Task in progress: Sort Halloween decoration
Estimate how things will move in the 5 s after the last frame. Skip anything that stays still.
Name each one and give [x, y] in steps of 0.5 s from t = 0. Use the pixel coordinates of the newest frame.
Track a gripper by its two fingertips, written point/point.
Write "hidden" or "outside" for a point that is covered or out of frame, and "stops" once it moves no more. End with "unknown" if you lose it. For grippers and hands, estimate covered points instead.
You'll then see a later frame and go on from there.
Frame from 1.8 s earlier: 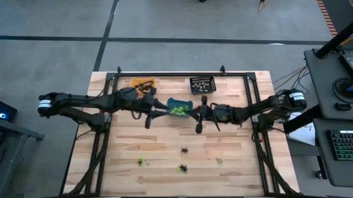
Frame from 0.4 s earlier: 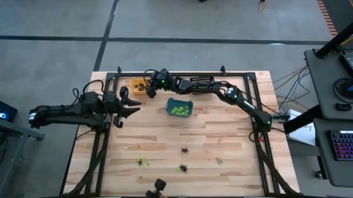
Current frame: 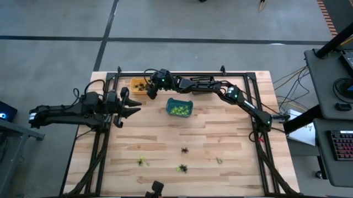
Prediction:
robot's left gripper: [142, 105]/[141, 108] [151, 110]/[150, 113] [154, 122]/[154, 124] [153, 139]/[153, 141] [145, 149]/[147, 151] [145, 150]/[146, 151] [143, 152]/[145, 154] [138, 160]/[139, 163] [137, 161]/[139, 166] [138, 160]/[140, 165] [138, 160]/[139, 163]
robot's right gripper: [147, 83]/[148, 81] [166, 95]/[166, 92] [183, 118]/[183, 115] [194, 125]/[194, 123] [194, 126]/[194, 123] [197, 128]/[197, 126] [198, 130]/[198, 128] [197, 131]/[197, 129] stops

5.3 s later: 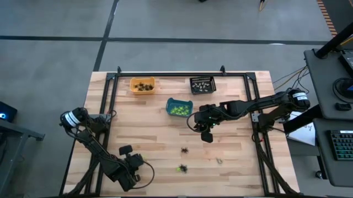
robot's left gripper: [138, 162]/[138, 162] [137, 162]/[137, 162] [133, 160]/[133, 161] [133, 159]/[134, 161] [137, 160]/[138, 164] [137, 158]/[137, 162] [137, 159]/[137, 160] [139, 159]/[139, 159] [141, 155]/[141, 155] [140, 159]/[140, 160] [139, 156]/[141, 161]

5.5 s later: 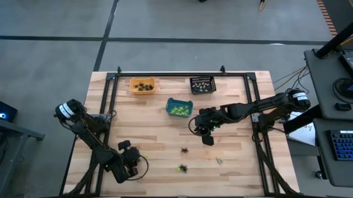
black toy spider: hidden hidden hidden hidden hidden hidden [158, 138] [154, 100] hidden hidden [146, 86]
robot's left gripper: [138, 156]/[139, 160] [139, 159]/[139, 159] [138, 165]/[139, 166] [134, 160]/[136, 165] [135, 162]/[135, 163] [147, 161]/[147, 161] [158, 138]/[158, 138] [153, 92]/[153, 92] [145, 84]/[145, 84] [144, 83]/[144, 83] [149, 82]/[149, 82]
robot's right gripper: [195, 134]/[194, 132] [193, 134]/[193, 132] [192, 134]/[192, 131] [190, 133]/[189, 131] [190, 133]/[189, 131] [190, 133]/[189, 131] [188, 130]/[188, 128] [182, 93]/[183, 91] [188, 64]/[190, 63] [190, 72]/[191, 72] [190, 70]/[192, 69]

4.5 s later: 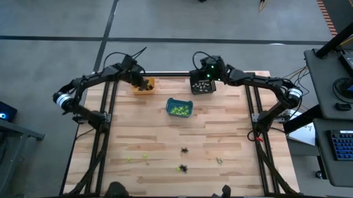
robot's left gripper: [144, 83]/[144, 83] [149, 82]/[149, 82] [149, 81]/[149, 82] [149, 79]/[152, 80] [153, 72]/[154, 74] [167, 101]/[167, 104] [166, 113]/[166, 117] [167, 114]/[168, 118] [168, 114]/[168, 117] [168, 107]/[168, 110] [165, 125]/[165, 128]
robot's right gripper: [190, 72]/[191, 72] [190, 70]/[192, 69] [191, 70]/[192, 69] [191, 70]/[192, 69] [182, 76]/[183, 75] [177, 104]/[177, 101] [178, 124]/[178, 122] [178, 126]/[178, 124] [178, 128]/[178, 126] [177, 103]/[178, 101] [176, 121]/[177, 119]

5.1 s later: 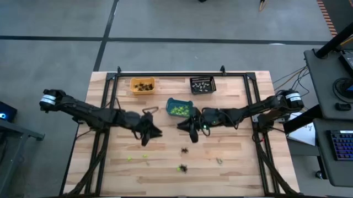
black toy spider: [184, 150] [184, 150] [184, 150] [176, 155] [170, 160] [170, 160] hidden hidden hidden hidden hidden
robot's left gripper: [162, 132]/[162, 135] [162, 143]/[162, 146] [172, 147]/[172, 150] [177, 148]/[177, 151] [178, 148]/[177, 152] [182, 150]/[182, 154] [185, 152]/[185, 153] [184, 149]/[184, 149] stops
robot's right gripper: [177, 126]/[177, 124] [191, 139]/[192, 138] [191, 151]/[191, 149] [187, 151]/[187, 149] [186, 150]/[186, 148] [187, 153]/[188, 150] [189, 154]/[190, 152] [190, 153]/[190, 150] [190, 153]/[190, 148] [189, 151]/[189, 145] [187, 149]/[187, 144]

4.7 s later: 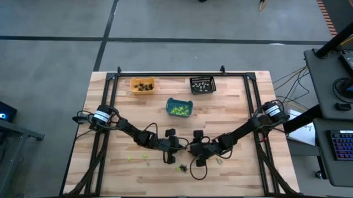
black toy spider: [186, 148] [186, 148] [186, 148] [186, 147] [185, 145] [180, 139] [171, 122] [157, 97] [147, 84] [144, 87] [144, 87]
robot's left gripper: [183, 148]/[183, 148] [183, 148]/[183, 148] [184, 148]/[184, 148] [184, 148]/[184, 148] [184, 146]/[184, 146] [175, 139]/[175, 139] [162, 125]/[162, 125] [149, 115]/[149, 115] [145, 113]/[145, 113] [147, 117]/[147, 117] [150, 141]/[150, 141]
robot's right gripper: [188, 150]/[188, 144] [187, 148]/[186, 144] [186, 148]/[185, 145] [186, 147]/[186, 147] [186, 146]/[186, 146] [183, 139]/[183, 139] [173, 121]/[173, 121] [159, 92]/[159, 92] [148, 81]/[148, 81] [151, 85]/[153, 81] [168, 98]/[169, 94]

